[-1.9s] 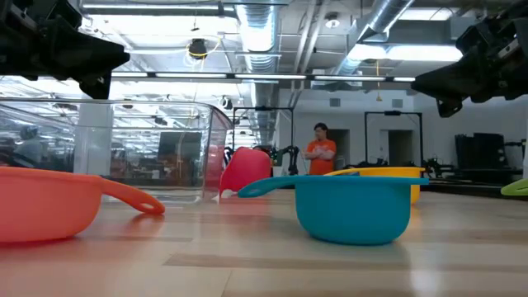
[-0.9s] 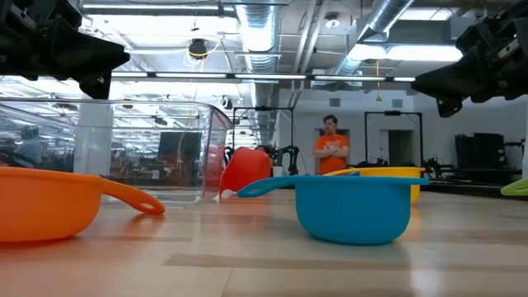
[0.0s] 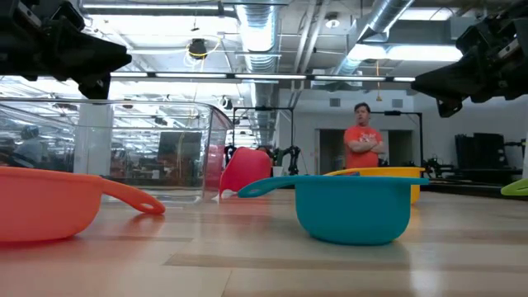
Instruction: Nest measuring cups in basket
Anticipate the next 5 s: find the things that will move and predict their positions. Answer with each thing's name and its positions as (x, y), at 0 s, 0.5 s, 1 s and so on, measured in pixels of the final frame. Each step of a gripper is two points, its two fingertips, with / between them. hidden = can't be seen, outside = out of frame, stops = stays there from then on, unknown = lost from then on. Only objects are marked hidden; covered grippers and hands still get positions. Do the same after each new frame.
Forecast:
pink measuring cup: (245, 172) (245, 172) (245, 172) (245, 172) (245, 172) (245, 172) (245, 172) (254, 173) (276, 174) (290, 176) (293, 178)
robot's left gripper: (130, 60)/(126, 55) (140, 74)/(140, 68) (134, 37)/(133, 30) (142, 4)/outside (160, 39)/(161, 34) (158, 61)/(160, 56) (195, 88)/(195, 88) (226, 146)/(226, 146) (269, 131)/(269, 131) (206, 140)/(206, 140) (159, 140)/(159, 140)
robot's right gripper: (416, 84)/(411, 89) (414, 65)/(410, 73) outside outside (288, 14)/(289, 18) (247, 67)/(247, 70) (288, 103)/(290, 105) (357, 46)/(359, 46) (396, 36)/(400, 38) (395, 54)/(399, 55) (372, 48)/(376, 50)

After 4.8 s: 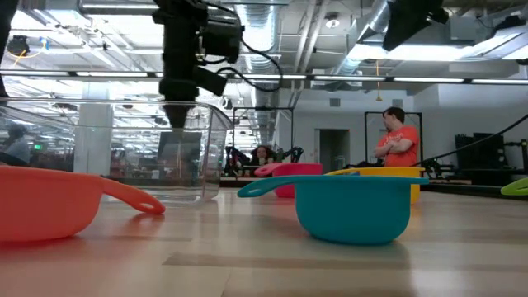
pink measuring cup: (293, 178) (293, 178) (293, 178) (293, 178) (291, 178) (267, 115) (214, 19) (172, 38) (162, 77) (158, 115) (160, 138)
robot's left gripper: (176, 141)/(176, 141) (148, 137)/(148, 137) (150, 123)/(150, 123) (150, 129)/(150, 129) (149, 129)/(149, 129) (141, 129)/(141, 129) (133, 118)/(133, 118) (139, 116)/(139, 116) (140, 119)/(140, 119) stops
robot's right gripper: (381, 48)/(385, 50) (340, 72)/(340, 72) (313, 137)/(311, 136) (304, 157)/(295, 153) (312, 188)/(302, 183) (284, 138)/(284, 138) outside outside (133, 61)/(133, 61) (133, 103)/(133, 103) (140, 116)/(146, 121)

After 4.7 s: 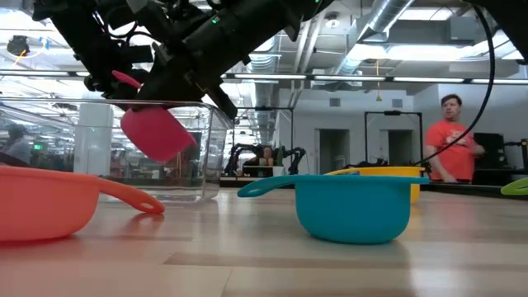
pink measuring cup: (157, 130) (163, 144) (149, 158) (144, 172) stops
robot's left gripper: (142, 120)/(142, 120) (142, 121)/(142, 121) (142, 121)/(142, 121) (142, 121)/(142, 121) (144, 124)/(144, 124) (176, 101)/(176, 101) (205, 91)/(205, 91) (222, 94)/(222, 94) (225, 89)/(225, 89) stops
robot's right gripper: (133, 105)/(137, 109) (141, 118)/(147, 123) (137, 116)/(154, 129) (123, 66)/(139, 84) (274, 50)/(281, 55) (358, 106)/(365, 103) (398, 124)/(405, 125) (406, 159)/(414, 159) (385, 167)/(399, 168) (394, 166)/(412, 167) (388, 192)/(402, 192)

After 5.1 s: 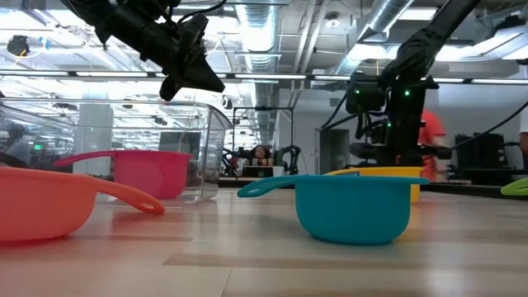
dark blue measuring cup: (379, 181) (348, 100) (341, 5) hidden hidden hidden (139, 58) (137, 87) (151, 109) (153, 114) (150, 121)
robot's left gripper: (224, 90)/(224, 90) (223, 91)/(223, 91) (180, 78)/(180, 78) (146, 67)/(146, 67) (137, 77)/(137, 77) (116, 73)/(116, 73) (113, 69)/(113, 69) (114, 70)/(114, 70) stops
robot's right gripper: (388, 193)/(394, 193) (348, 113)/(348, 113) (332, 13)/(332, 13) outside outside (190, 2)/(190, 3) (154, 71)/(155, 71) (144, 109)/(144, 109) (164, 128)/(164, 128) (158, 126)/(160, 126) (154, 124)/(162, 126)

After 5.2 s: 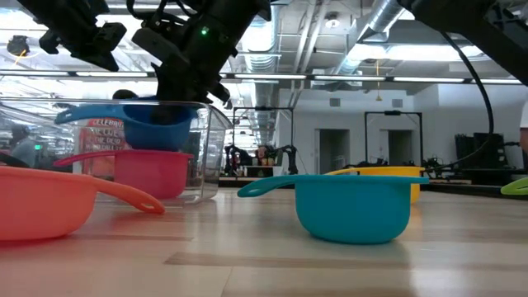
dark blue measuring cup: (150, 125) (147, 148) (145, 166) stops
robot's left gripper: (117, 72)/(117, 72) (117, 72)/(117, 72) (127, 77)/(127, 77) (162, 87)/(162, 87) (136, 103)/(136, 103) (111, 121)/(111, 121) (97, 147)/(97, 147) (82, 155)/(82, 155) (80, 157)/(80, 157) (92, 66)/(92, 66) (108, 57)/(108, 57)
robot's right gripper: (153, 123)/(163, 126) (150, 122)/(166, 127) (169, 97)/(177, 99) (305, 22)/(311, 22) (320, 3)/(324, 3) (316, 9)/(320, 9) (316, 9)/(320, 9) (316, 9)/(320, 9) (316, 9)/(320, 9) (319, 18)/(321, 19) (399, 80)/(403, 81)

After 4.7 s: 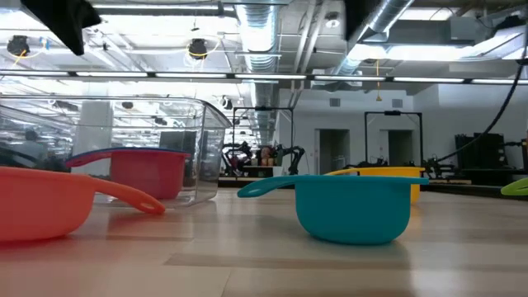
yellow measuring cup: (385, 183) (385, 183) (385, 183) (385, 183) (366, 168) (319, 75) (237, 10) (185, 25) (162, 60) (144, 93) (147, 107)
robot's left gripper: (81, 56)/(81, 56) (136, 52)/(136, 52) (168, 64)/(168, 64) (184, 88)/(184, 88) (179, 91)/(179, 91) (143, 72)/(143, 72) (125, 58)/(125, 58) stops
robot's right gripper: (347, 43)/(349, 43) (397, 119)/(401, 120) (378, 155)/(388, 160) (393, 186)/(402, 189) (371, 198)/(372, 198) (313, 98)/(313, 99) (228, 1)/(229, 1) (156, 58)/(157, 58) (150, 107)/(151, 107) (161, 122)/(162, 122) (168, 131)/(170, 131)

